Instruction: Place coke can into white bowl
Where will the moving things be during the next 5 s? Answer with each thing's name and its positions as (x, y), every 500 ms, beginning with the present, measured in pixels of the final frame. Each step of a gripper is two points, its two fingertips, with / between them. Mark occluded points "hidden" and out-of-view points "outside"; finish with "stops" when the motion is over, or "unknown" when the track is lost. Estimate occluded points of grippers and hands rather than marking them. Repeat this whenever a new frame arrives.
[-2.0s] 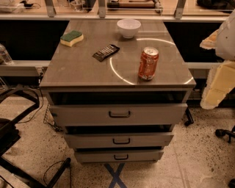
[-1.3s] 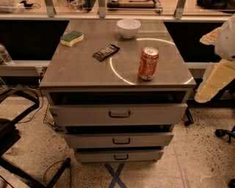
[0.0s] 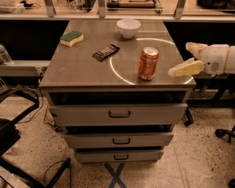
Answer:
red coke can: (148, 64) (148, 64) (148, 64) (148, 64) (148, 64) (148, 64) (148, 63) (147, 62) (147, 57) (152, 33) (155, 7)
robot gripper: (170, 73)/(187, 46) (168, 72)/(183, 48) (163, 73)/(176, 48) (156, 75)/(168, 48) (151, 76)/(162, 48) (145, 71)/(156, 49) (139, 65)/(148, 53) (139, 63)/(147, 51) (138, 58)/(146, 46) (143, 32)/(151, 23) (146, 3)/(154, 0)

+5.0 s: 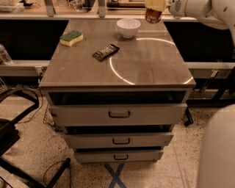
red coke can: (155, 7) (152, 1) (152, 0) (143, 1) (138, 4) (135, 7) (131, 11) (129, 14) (129, 13) stops
robot gripper: (146, 3)/(154, 0) (143, 0)/(151, 0) (144, 0)/(151, 0) (135, 0)/(143, 0) (130, 2)/(138, 0) (126, 5)/(134, 1) (123, 8)/(130, 1) (121, 11)/(128, 4) stops

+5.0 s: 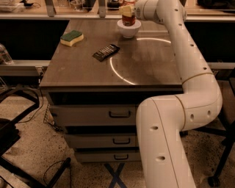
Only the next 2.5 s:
red coke can: (129, 12) (130, 11) (132, 11) (134, 12) (133, 13) (129, 18)
robot gripper: (120, 10)/(128, 2) (120, 9)/(129, 2) (123, 9)/(132, 2) (124, 10)/(134, 3) (123, 11)/(133, 4) (119, 13)/(133, 5)

